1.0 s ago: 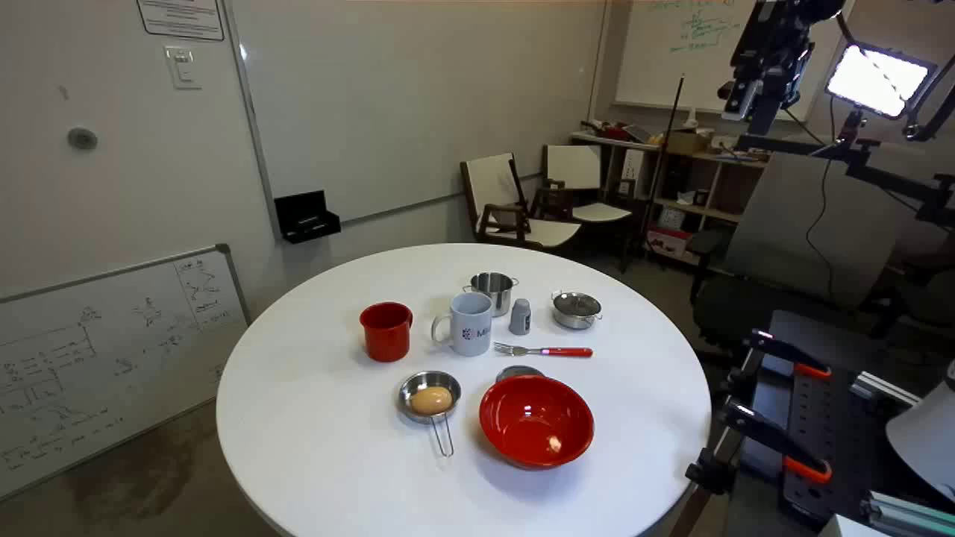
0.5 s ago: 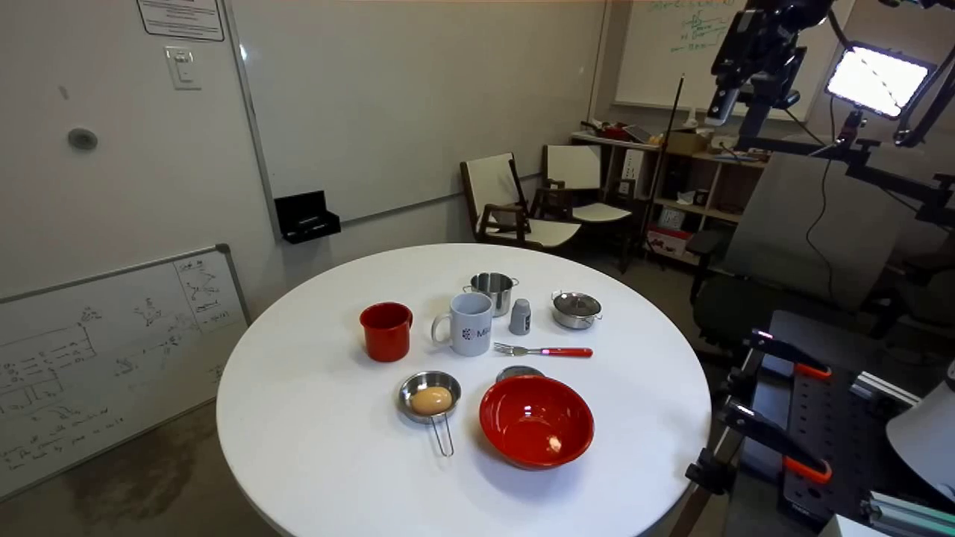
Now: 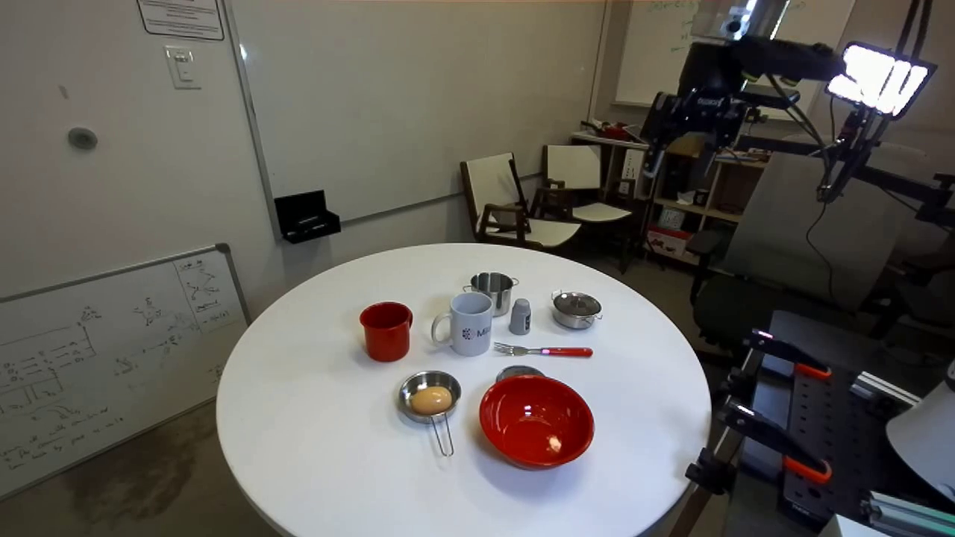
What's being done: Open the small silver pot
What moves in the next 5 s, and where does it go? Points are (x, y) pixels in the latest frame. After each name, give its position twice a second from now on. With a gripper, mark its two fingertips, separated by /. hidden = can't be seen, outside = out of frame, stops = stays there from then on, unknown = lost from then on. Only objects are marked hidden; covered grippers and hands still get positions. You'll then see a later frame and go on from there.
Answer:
gripper: (694, 174)/(649, 175) (666, 214)/(619, 221) (657, 220)/(611, 226) (637, 246)/(591, 243) (606, 272)/(563, 270) (605, 290)/(564, 285) (612, 293)/(572, 288) (609, 291)/(569, 284) (605, 291)/(565, 284) (604, 298)/(564, 289) (603, 301)/(565, 293)

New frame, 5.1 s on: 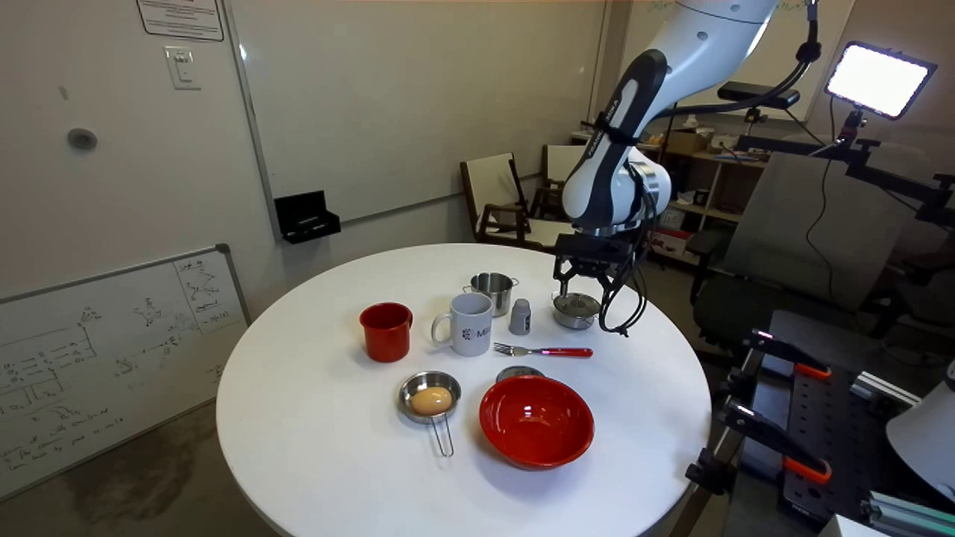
small silver pot lid: (576, 304) (576, 304) (576, 297) (577, 290) (577, 282) (605, 285) (639, 304) (641, 316) (638, 321) (634, 324) (630, 328)
gripper: (601, 303)/(565, 295) (589, 303)/(570, 299) (579, 300)/(578, 300) (579, 299)/(577, 299) (579, 279)/(576, 279) (606, 282)/(603, 282) (640, 301)/(637, 301) (643, 312)/(640, 312) (637, 321)/(635, 321) (635, 322)/(626, 322) (652, 311)/(620, 308)

